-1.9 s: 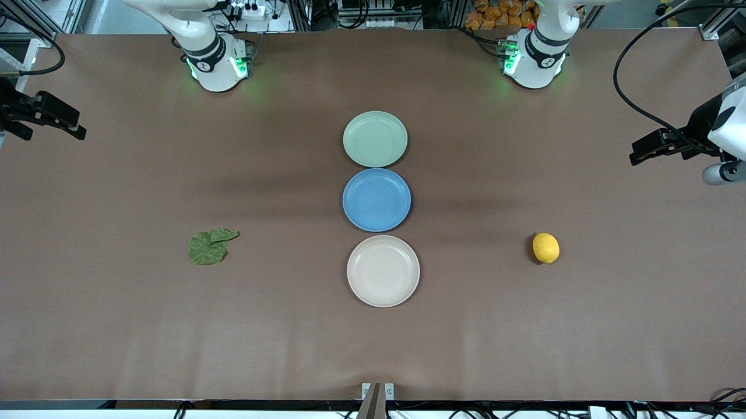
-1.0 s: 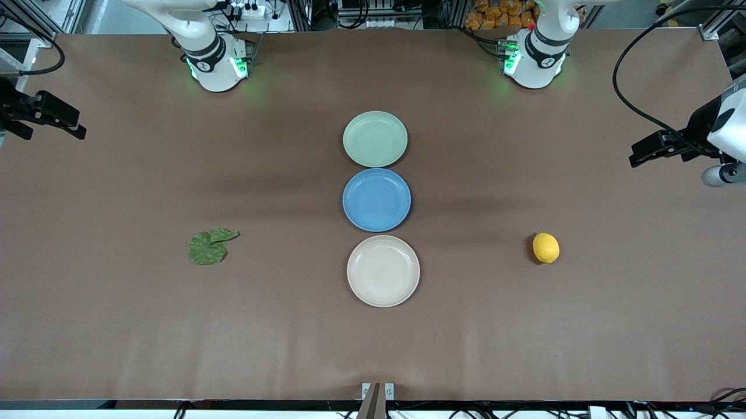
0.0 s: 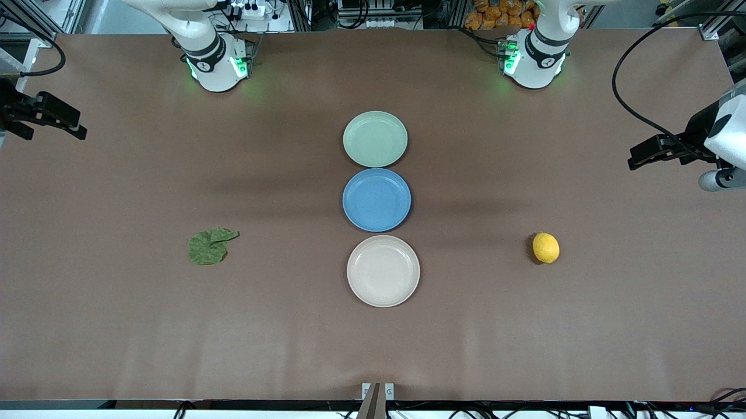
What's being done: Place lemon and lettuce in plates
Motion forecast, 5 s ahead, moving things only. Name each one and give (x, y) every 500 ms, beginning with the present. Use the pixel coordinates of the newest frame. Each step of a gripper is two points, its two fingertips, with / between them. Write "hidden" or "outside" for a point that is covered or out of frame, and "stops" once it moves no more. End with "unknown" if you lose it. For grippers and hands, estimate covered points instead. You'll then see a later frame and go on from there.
robot's left gripper: (631, 166)/(678, 161) (631, 167)/(677, 162) (629, 169)/(675, 163) (627, 172)/(672, 166) (616, 193)/(659, 188) (595, 221)/(635, 216) (577, 240)/(614, 236) (562, 245)/(597, 241) (551, 246)/(584, 243) (543, 247)/(575, 245) (537, 249)/(568, 247)
robot's right gripper: (34, 135)/(84, 135) (35, 136)/(84, 135) (35, 136)/(84, 136) (39, 136)/(87, 135) (37, 137)/(85, 136) (65, 152)/(109, 151) (116, 178)/(156, 172) (141, 202)/(177, 191) (160, 214)/(194, 204) (175, 231)/(206, 219) (189, 237)/(219, 226)

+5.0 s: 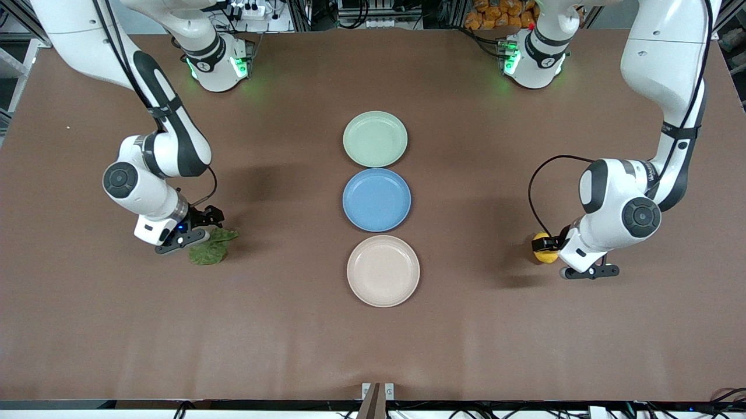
yellow lemon: (545, 248) (545, 248) (545, 248) (545, 248) (545, 248) (543, 251) (542, 258) (511, 261) (477, 266) (448, 271) (423, 271)
green lettuce leaf: (211, 247) (211, 247) (211, 247) (210, 248) (210, 248) (207, 247) (200, 239) (193, 229) (216, 220) (260, 197) (308, 166)
robot's left gripper: (537, 249)/(568, 247) (532, 250)/(562, 247) (529, 250)/(559, 247) (528, 250)/(558, 247) (529, 250)/(555, 248) (528, 251)/(546, 250) (528, 261)/(548, 261) (498, 266)/(519, 265) (458, 270)/(478, 267) (430, 275)/(450, 272) (412, 276)/(431, 273)
robot's right gripper: (189, 237)/(218, 226) (194, 241)/(222, 229) (195, 244)/(223, 232) (197, 245)/(223, 234) (208, 244)/(217, 239) (209, 244)/(211, 243) (202, 233)/(204, 232) (192, 219)/(194, 218) (207, 215)/(208, 214) (260, 194)/(261, 194) (316, 152)/(318, 152)

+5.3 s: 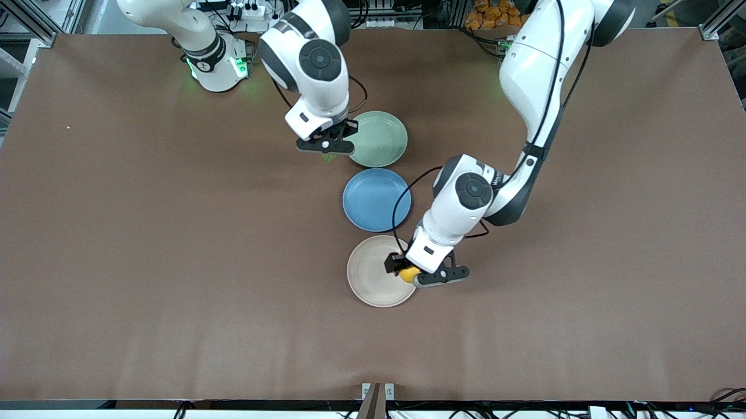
yellow lemon: (409, 269) (393, 266) (392, 267) (387, 272) stops
green lettuce leaf: (332, 149) (351, 138) (359, 138) (363, 142) stops
robot's left gripper: (395, 274)/(414, 271) (377, 268)/(395, 266) (378, 270)/(396, 269) (374, 270)/(401, 267) (372, 272)/(400, 267) (380, 266)/(410, 259) (406, 267)/(436, 258) (458, 270)/(490, 263) (502, 265)/(535, 261) (531, 261)/(564, 260) (542, 262)/(576, 260)
robot's right gripper: (332, 138)/(333, 138) (354, 126)/(356, 126) (362, 125)/(365, 126) (361, 125)/(382, 131) (352, 134)/(381, 143) (333, 163)/(364, 170) (303, 190)/(335, 196) (249, 220)/(282, 224) (198, 235)/(234, 237) (160, 240)/(196, 240) (156, 231)/(191, 232)

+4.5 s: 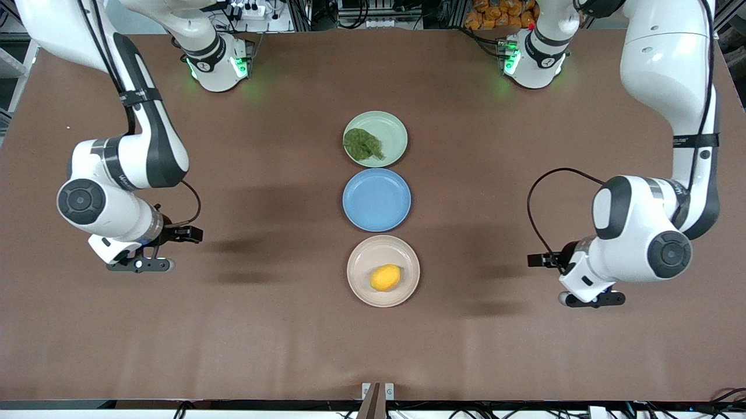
robot's left gripper: (531, 261)/(565, 260) (542, 262)/(577, 260) (563, 246)/(598, 244) (574, 224)/(610, 222) (589, 188)/(628, 186) (609, 168)/(653, 167) (619, 164)/(665, 164) (621, 163)/(667, 162) stops
robot's right gripper: (159, 240)/(195, 240) (156, 231)/(191, 232) (170, 199)/(205, 199) (151, 194)/(187, 196) (110, 190)/(148, 192) (54, 167)/(100, 168) (29, 149)/(78, 150) (23, 148)/(74, 148) (27, 153)/(76, 152) stops

